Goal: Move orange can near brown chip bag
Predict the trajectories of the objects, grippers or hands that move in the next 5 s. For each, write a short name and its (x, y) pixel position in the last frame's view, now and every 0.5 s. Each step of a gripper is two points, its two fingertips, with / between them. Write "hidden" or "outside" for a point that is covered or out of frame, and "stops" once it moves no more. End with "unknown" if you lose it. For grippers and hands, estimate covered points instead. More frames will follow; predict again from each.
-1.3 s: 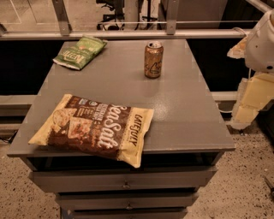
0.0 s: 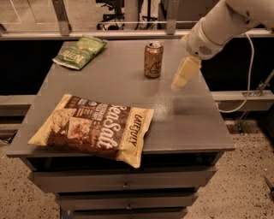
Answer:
orange can: (153, 60) (153, 60) (153, 60) (153, 60) (152, 60) (148, 58) (146, 58) (142, 59) (145, 65) (151, 72) (155, 80)
robot gripper: (176, 87)/(182, 41) (167, 79)/(178, 37) (158, 75)/(170, 38) (149, 74)/(159, 42) (141, 71)/(148, 47) (140, 64)/(145, 50) (138, 63)/(143, 51) (133, 64)/(138, 52) (136, 70)/(141, 56) (141, 79)/(147, 63) (145, 87)/(150, 70)

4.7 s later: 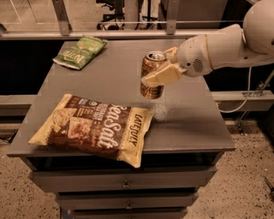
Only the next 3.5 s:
orange can: (153, 75) (156, 83) (154, 89) (149, 95) (143, 100) (142, 100) stops
brown chip bag: (95, 128) (95, 128) (94, 128) (92, 129) (91, 130) stops
robot gripper: (143, 81)/(149, 65) (146, 89)/(151, 73) (144, 96)/(149, 79) (139, 101)/(144, 84) (134, 107)/(139, 89) (134, 111)/(140, 85) (136, 123)/(143, 75) (160, 115)/(166, 61)

